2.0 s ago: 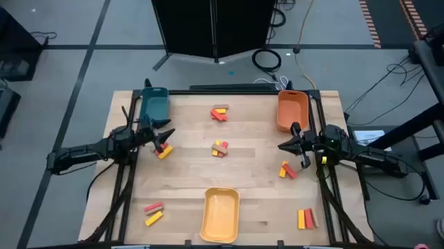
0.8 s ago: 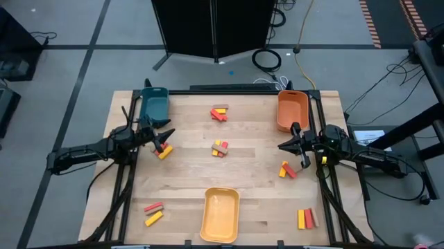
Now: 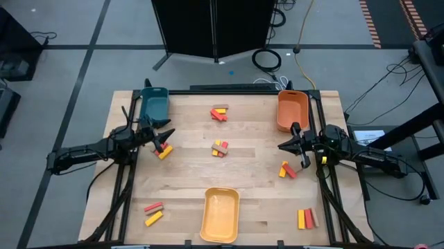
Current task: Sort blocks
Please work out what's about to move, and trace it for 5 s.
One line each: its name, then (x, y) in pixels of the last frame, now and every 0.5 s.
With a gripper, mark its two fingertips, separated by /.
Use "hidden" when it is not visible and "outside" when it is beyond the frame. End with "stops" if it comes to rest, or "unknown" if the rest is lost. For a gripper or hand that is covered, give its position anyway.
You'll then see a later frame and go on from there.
robot's left gripper: (172, 121)/(175, 130) (172, 121)/(175, 130) (172, 121)/(175, 130) (171, 120)/(175, 127) (173, 123)/(175, 131) (172, 127)/(176, 135) (168, 144)/(175, 150) (164, 147)/(172, 154) (167, 147)/(173, 154) (167, 149)/(173, 154) (170, 150)/(172, 152)
robot's right gripper: (278, 147)/(278, 147) (278, 147)/(278, 147) (278, 147)/(278, 147) (279, 137)/(279, 137) (276, 136)/(276, 136) (267, 131)/(267, 127) (254, 131)/(254, 124) (251, 133)/(251, 126) stops

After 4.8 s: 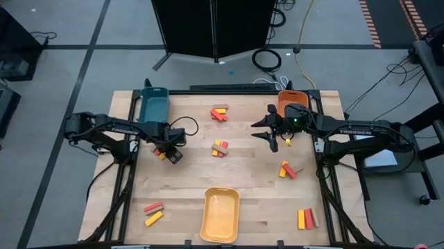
yellow block: (166, 153) (175, 148) (196, 149) (210, 189) (215, 196) (221, 203) (223, 206) stops
robot's left gripper: (169, 150)/(171, 153) (181, 143)/(184, 146) (201, 148)/(202, 151) (215, 185)/(216, 188) (226, 209)/(228, 210) (224, 206)/(227, 208) (221, 203)/(227, 207) (213, 198)/(218, 204) (182, 209)/(188, 215) (207, 173)/(209, 182) (219, 139)/(218, 148)
robot's right gripper: (251, 134)/(251, 127) (251, 133)/(251, 126) (251, 134)/(251, 127) (253, 136)/(253, 130) (256, 140)/(256, 133) (258, 141)/(258, 135) (259, 142)/(259, 135) (257, 141)/(257, 134) (254, 137)/(254, 131) (264, 141)/(264, 135) (277, 150)/(280, 146)

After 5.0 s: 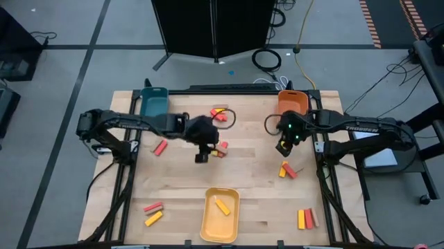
robot's left gripper: (219, 139)/(218, 148) (222, 115)/(221, 123) stops
robot's right gripper: (277, 150)/(280, 146) (276, 167)/(281, 166) (277, 175)/(282, 175) (278, 175)/(283, 174) (277, 174)/(286, 173) (275, 176)/(282, 176) (280, 175)/(285, 175) (280, 180)/(281, 180) (280, 175)/(285, 174) (279, 171)/(285, 172) (280, 170)/(285, 171)

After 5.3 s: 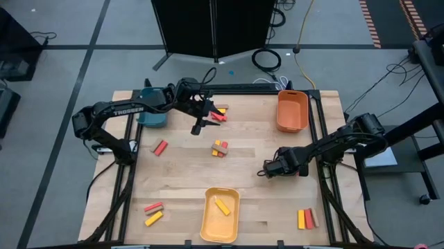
yellow block: hidden (260, 149) (248, 131) (231, 126) (217, 121) (216, 117) (214, 114) (211, 109) (197, 99) (176, 98) (189, 138)
robot's left gripper: (223, 116)/(220, 125) (212, 123)/(204, 129) (226, 122)/(225, 129) (215, 115)/(215, 123) (216, 117)/(216, 126) (216, 114)/(216, 123) (216, 113)/(216, 120) (216, 113)/(216, 117) (199, 95)/(200, 99) (159, 91)/(163, 93) (193, 138)/(192, 142)
robot's right gripper: (279, 172)/(281, 172) (251, 152)/(252, 151) (249, 132)/(250, 131) (228, 126)/(228, 124) (218, 126)/(218, 124) (216, 120)/(216, 118) (216, 119)/(216, 117) (216, 121)/(217, 114) (223, 123)/(224, 114) (226, 126)/(228, 117) (230, 130)/(231, 122)

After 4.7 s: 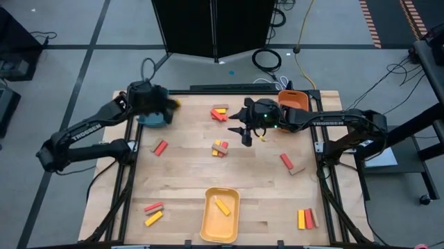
yellow block: (176, 104) (197, 161) (205, 183) (212, 204) (220, 226) stops
yellow block: (154, 219) (154, 219) (154, 219) (154, 219) (154, 219) (154, 219) hidden hidden hidden hidden (169, 214)
robot's left gripper: (181, 105)/(182, 108) (201, 161)/(201, 164) (213, 199)/(213, 202) (218, 212)/(219, 215) (217, 209)/(219, 216) (189, 209)/(192, 216) (154, 220)/(159, 226) (151, 221)/(156, 228) (149, 218)/(154, 225) (150, 218)/(154, 223) (164, 214)/(166, 217)
robot's right gripper: (228, 128)/(229, 119) (231, 133)/(232, 125) (231, 137)/(232, 128) (231, 139)/(232, 131) (232, 146)/(233, 137) stops

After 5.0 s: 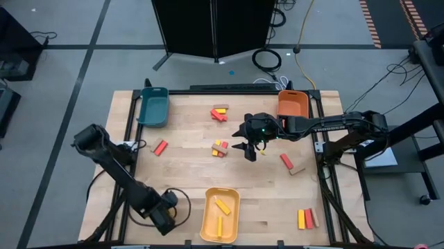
yellow block: (169, 214) (207, 203) (217, 205) (227, 206) (225, 200) stops
robot's left gripper: (164, 214)/(166, 217) (211, 203)/(211, 207) (222, 209)/(224, 211) (216, 208)/(220, 214) (219, 177)/(220, 187) (206, 126)/(208, 138) (209, 116)/(209, 128) (205, 114)/(203, 126) (203, 111)/(200, 124) (200, 101)/(198, 113) (200, 100)/(198, 112)
robot's right gripper: (232, 145)/(233, 137) (245, 146)/(247, 138) (255, 164)/(256, 156) (256, 170)/(258, 161) (259, 176)/(261, 167) (261, 176)/(263, 168) (260, 182)/(266, 178) (272, 207)/(281, 205) (284, 217)/(294, 216) (291, 219)/(300, 217) (294, 216)/(303, 215)

